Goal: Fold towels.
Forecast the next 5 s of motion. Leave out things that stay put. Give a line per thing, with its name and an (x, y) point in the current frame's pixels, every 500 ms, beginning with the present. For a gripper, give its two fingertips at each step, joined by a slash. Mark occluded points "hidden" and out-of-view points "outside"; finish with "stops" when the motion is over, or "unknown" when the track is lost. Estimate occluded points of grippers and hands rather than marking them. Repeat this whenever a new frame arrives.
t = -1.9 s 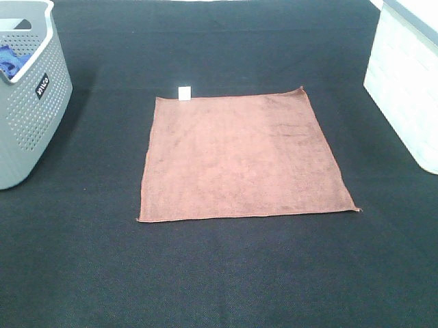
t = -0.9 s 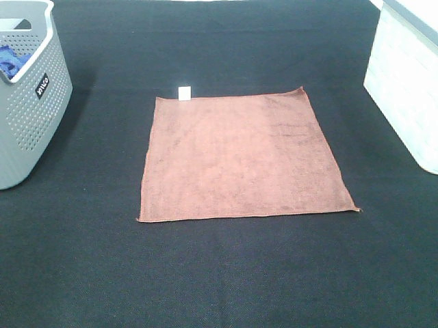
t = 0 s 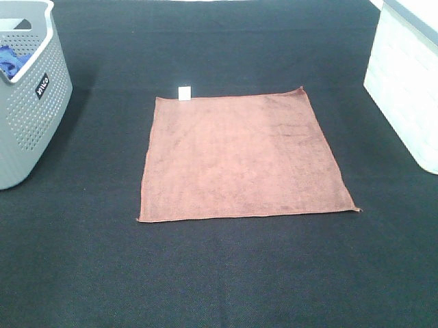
left gripper: outside outside outside outside outside outside (88, 174)/(58, 195) (116, 179)/(90, 198) (145, 187)/(118, 204) (174, 182)/(147, 199) (176, 189)/(164, 198)
right gripper: outside outside outside outside outside outside (373, 143)/(427, 157) (338, 162)/(384, 175) (321, 170)/(362, 182) (304, 173)/(343, 185) (306, 178)/(330, 185)

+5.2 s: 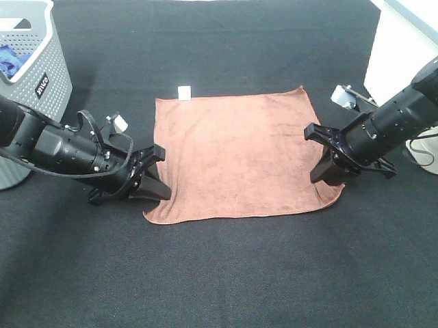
orange towel: (241, 158) (236, 171) (230, 189) (225, 164) (228, 147) (229, 144) (229, 145) (229, 145) (229, 145) (224, 144) (213, 143)
left gripper: (170, 195)/(168, 199) (151, 214)/(148, 219) (135, 225)/(132, 230) (134, 171)/(131, 176) (148, 126)/(145, 131) (156, 123)/(148, 128) (155, 129)/(136, 137) (151, 143)/(118, 157) (156, 146)/(139, 154) (152, 141)/(149, 144) (149, 120)/(146, 123)
right gripper: (311, 180)/(326, 184) (321, 195)/(332, 198) (327, 207)/(335, 209) (316, 153)/(322, 156) (302, 118)/(308, 121) (299, 115)/(310, 121) (297, 120)/(321, 131) (303, 136)/(343, 147) (304, 137)/(345, 148) stops

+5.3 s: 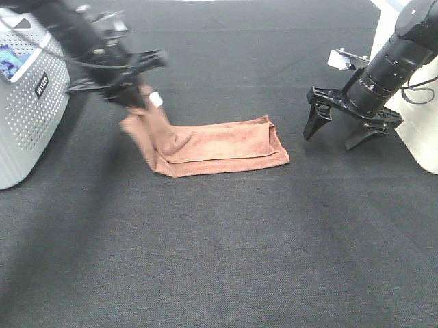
orange towel: (205, 143) (228, 144) (236, 144) (236, 143) stops
left gripper: (147, 106)/(143, 109) (225, 115)/(221, 117) (272, 111)/(257, 123) (265, 93)/(240, 110) (215, 88)/(189, 100) (198, 93)/(172, 103) (197, 95)/(171, 105) (194, 98)/(168, 107) (158, 45)/(128, 46) outside outside
right gripper: (306, 139)/(348, 148) (306, 139)/(348, 149) (306, 139)/(348, 149) (296, 121)/(338, 135) (242, 101)/(275, 123) (223, 114)/(253, 134) (254, 120)/(284, 140) (268, 120)/(295, 141) (294, 84)/(330, 103) (361, 57)/(398, 67) (424, 82)/(437, 86)

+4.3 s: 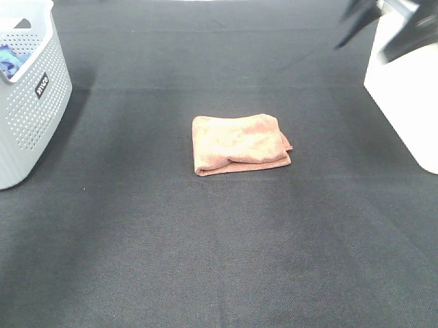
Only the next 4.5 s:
right gripper: (336, 48)/(383, 59) (410, 76)/(428, 82) outside outside outside outside outside outside outside outside

